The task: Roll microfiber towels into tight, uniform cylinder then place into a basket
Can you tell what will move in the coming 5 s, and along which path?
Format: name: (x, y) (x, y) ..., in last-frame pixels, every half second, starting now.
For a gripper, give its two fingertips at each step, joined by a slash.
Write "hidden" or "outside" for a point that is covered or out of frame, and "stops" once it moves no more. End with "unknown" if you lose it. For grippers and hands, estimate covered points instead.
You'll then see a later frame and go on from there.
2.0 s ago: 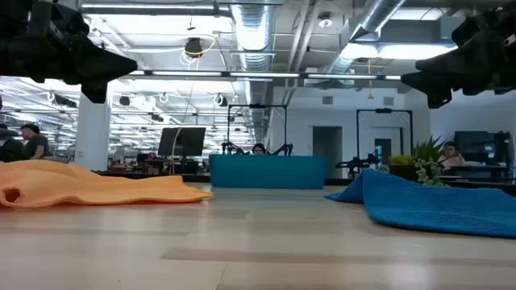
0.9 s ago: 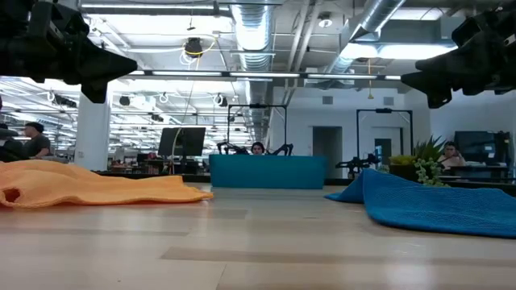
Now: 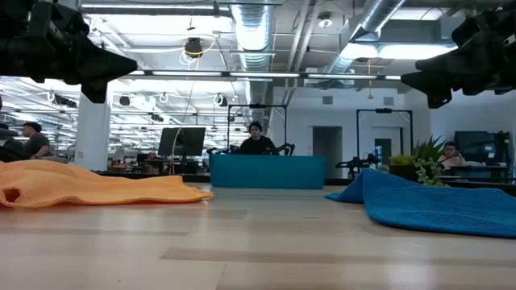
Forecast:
left gripper: (135, 63)/(136, 67) (135, 63)/(136, 67) (135, 63)/(136, 67) (131, 58)/(136, 68) (126, 53)/(135, 68) (122, 48)/(135, 69) (117, 3)/(126, 8) (123, 20)/(126, 37) (73, 31)/(81, 41) outside outside

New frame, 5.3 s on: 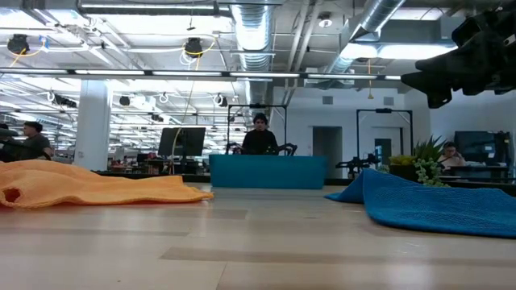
orange microfiber towel: (87, 187) (87, 186) (87, 186) (94, 190) (97, 193) stops
right gripper: (401, 77)/(401, 81) (401, 77)/(401, 81) (401, 77)/(401, 81) (401, 77)/(401, 81) (409, 69)/(401, 80) (418, 33)/(403, 51) (429, 5)/(415, 8) (393, 9)/(379, 24) (354, 35)/(341, 49) (312, 69)/(302, 76) (251, 120)/(253, 127)

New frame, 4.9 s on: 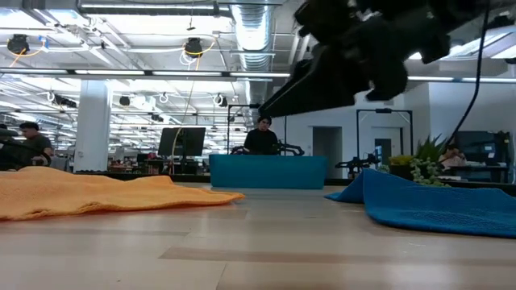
orange microfiber towel: (97, 194) (97, 194) (97, 194) (95, 194) (95, 194) (107, 190) (143, 164) (176, 143) (174, 159) (170, 128) (173, 111)
right gripper: (262, 107)/(260, 114) (228, 158)/(234, 170) (223, 184)/(228, 198) (225, 193)/(229, 203) (230, 199)/(234, 203) (266, 190)/(270, 194) (334, 136)/(340, 139) (369, 90)/(376, 92) (324, 116)/(330, 119) (313, 31)/(319, 33) (325, 3)/(330, 5)

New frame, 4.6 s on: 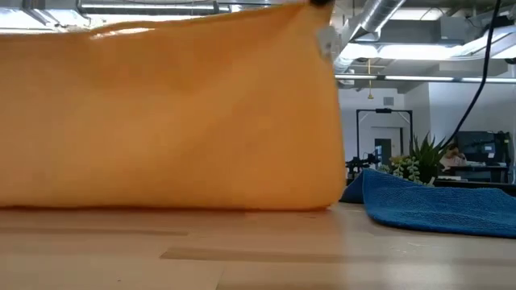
orange microfiber towel: (171, 118) (173, 109) (196, 109) (220, 109) (237, 93) (211, 109) (177, 113) (193, 108) (208, 103) (209, 111) (186, 136)
left gripper: outside outside outside outside (157, 6)/(161, 6) (122, 5)/(126, 5) outside outside outside (115, 21)/(119, 21) (19, 45)/(23, 44)
right gripper: (314, 3)/(321, 5) (327, 2)/(332, 5) (317, 3)/(322, 6) (307, 4)/(311, 6) (303, 6)/(307, 7) (292, 14)/(296, 17) (299, 0)/(304, 1) (293, 10)/(297, 11) (287, 19)/(290, 21) (289, 30)/(293, 32) (304, 43)/(309, 45)

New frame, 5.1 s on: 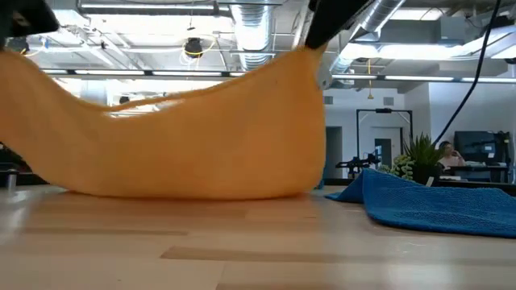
orange microfiber towel: (181, 141) (184, 145) (184, 157) (160, 158) (169, 169) (168, 176) (169, 181) (173, 188) stops
left gripper: (0, 50)/(3, 49) outside outside (57, 86)/(62, 85) (110, 101)/(115, 101) (106, 129)/(110, 129) (109, 141)/(113, 140) (109, 149)/(114, 147) (106, 155)/(111, 154) (126, 165)/(132, 164) (146, 175)/(153, 175)
right gripper: (307, 45)/(313, 48) (385, 52)/(393, 55) (325, 92)/(332, 96) (310, 132)/(315, 135) (316, 162)/(321, 165) (310, 161)/(314, 164) (306, 162)/(311, 164) (308, 161)/(313, 164) (315, 157)/(320, 162) (312, 148)/(317, 153) (310, 139)/(314, 143)

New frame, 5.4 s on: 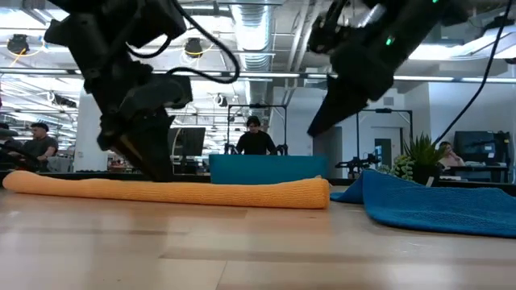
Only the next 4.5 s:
orange microfiber towel: (173, 192) (173, 192) (178, 193) (200, 195) (217, 194) (226, 194) (227, 195) (227, 196) (193, 208) (153, 207)
left gripper: (161, 184)/(170, 183) (152, 185)/(161, 184) (148, 184)/(157, 183) (158, 182)/(163, 180) (158, 186)/(167, 184) (191, 163)/(198, 163) (226, 173)/(238, 171) (260, 193)/(280, 188) (179, 215)/(197, 212) (98, 153)/(122, 150)
right gripper: (308, 131)/(312, 136) (306, 160)/(311, 165) (306, 181)/(313, 185) (314, 153)/(320, 157) (331, 95)/(336, 100) (330, 88)/(335, 94) (328, 89)/(334, 95) (328, 89)/(334, 95) (328, 91)/(334, 98) (328, 95)/(333, 102)

